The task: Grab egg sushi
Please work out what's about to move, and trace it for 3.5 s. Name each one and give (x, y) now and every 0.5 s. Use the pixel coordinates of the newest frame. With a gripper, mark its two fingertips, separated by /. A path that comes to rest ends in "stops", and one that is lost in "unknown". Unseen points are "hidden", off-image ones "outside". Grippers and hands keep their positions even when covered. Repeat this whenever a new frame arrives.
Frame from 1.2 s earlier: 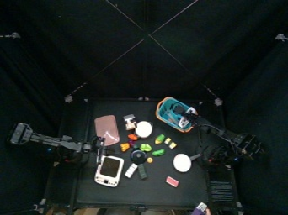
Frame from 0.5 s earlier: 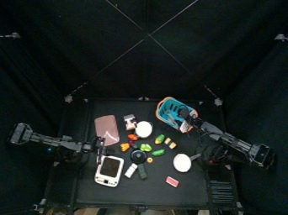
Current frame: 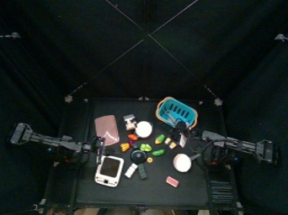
right gripper: (171, 140)/(175, 130) (169, 142)/(174, 132) (168, 144)/(173, 134) (167, 146)/(173, 136) (167, 146)/(173, 137) (168, 146)/(173, 138) (168, 146)/(172, 140) (168, 145)/(172, 140)

